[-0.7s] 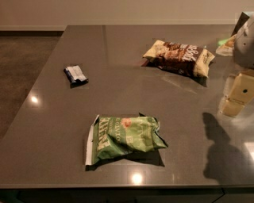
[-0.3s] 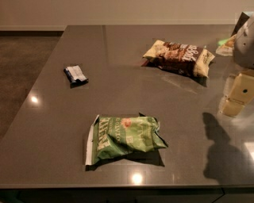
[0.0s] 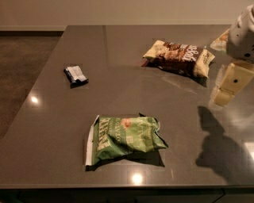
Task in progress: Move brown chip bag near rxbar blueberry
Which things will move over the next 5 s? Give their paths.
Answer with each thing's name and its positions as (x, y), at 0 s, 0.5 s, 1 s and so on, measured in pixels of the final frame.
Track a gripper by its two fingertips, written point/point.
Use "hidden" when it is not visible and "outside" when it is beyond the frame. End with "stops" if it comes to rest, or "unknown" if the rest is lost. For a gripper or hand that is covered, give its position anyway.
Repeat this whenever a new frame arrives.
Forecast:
brown chip bag: (179, 58) (179, 58) (179, 58) (179, 58) (179, 58) (179, 58) (179, 58) (179, 58) (179, 58) (176, 57) (169, 55)
robot gripper with cream fingers: (215, 107)/(212, 98) (194, 91)/(194, 81) (183, 81)/(183, 72) (175, 74)/(177, 65) (171, 68)/(173, 59) (173, 68)/(175, 59) (174, 69)/(176, 59) (176, 69)/(178, 60) (178, 66)/(179, 59) (178, 61)/(179, 58) (176, 57)/(176, 54)

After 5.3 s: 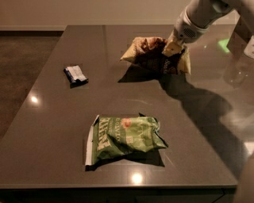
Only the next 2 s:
brown chip bag: (157, 55) (135, 53) (114, 52) (104, 57) (101, 62)
robot gripper with cream fingers: (166, 55)/(165, 52) (145, 53)/(144, 49) (124, 51)/(123, 48) (114, 54)/(113, 51) (109, 57)/(108, 54)

